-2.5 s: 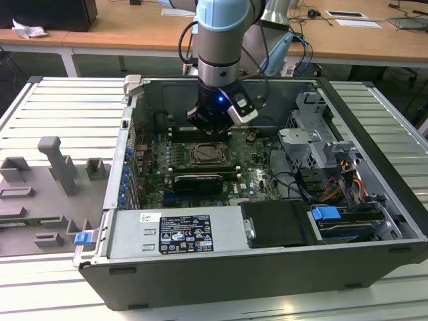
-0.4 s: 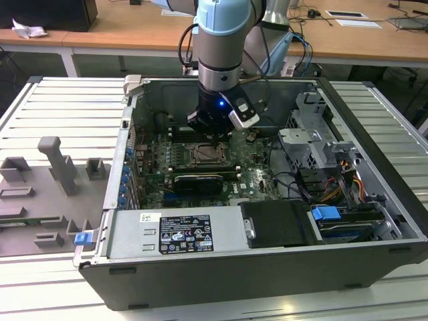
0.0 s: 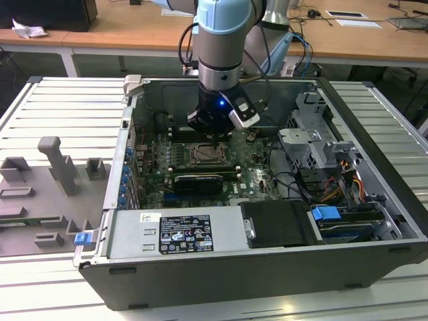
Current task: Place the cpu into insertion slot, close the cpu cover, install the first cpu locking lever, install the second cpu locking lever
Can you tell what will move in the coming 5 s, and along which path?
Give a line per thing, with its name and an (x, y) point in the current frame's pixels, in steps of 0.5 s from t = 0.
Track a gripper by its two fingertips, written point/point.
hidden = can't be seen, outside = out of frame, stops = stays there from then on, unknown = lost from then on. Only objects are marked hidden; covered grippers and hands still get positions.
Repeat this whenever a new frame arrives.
gripper: (215, 146)/(214, 146) (215, 144)/(215, 144) (215, 144)/(215, 144) (215, 145)/(215, 145) (215, 142)/(215, 142) (216, 142)/(216, 142) (216, 146)/(216, 146) (216, 149)/(216, 149) (217, 157)/(217, 157) (209, 159)/(209, 159) (204, 162)/(203, 162)

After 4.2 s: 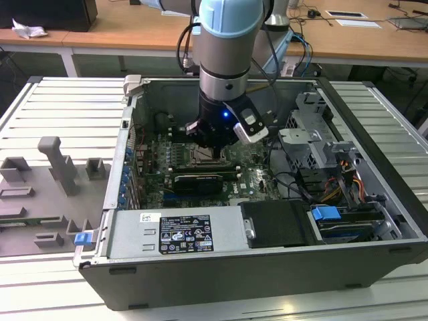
gripper: (216, 159)/(216, 159) (206, 160)/(205, 160) (203, 163)/(203, 163) (200, 161)/(200, 161) (199, 162)/(198, 162) (198, 164)/(198, 164) (196, 164)/(196, 164) (195, 164)/(195, 164) (193, 165)/(193, 165) stops

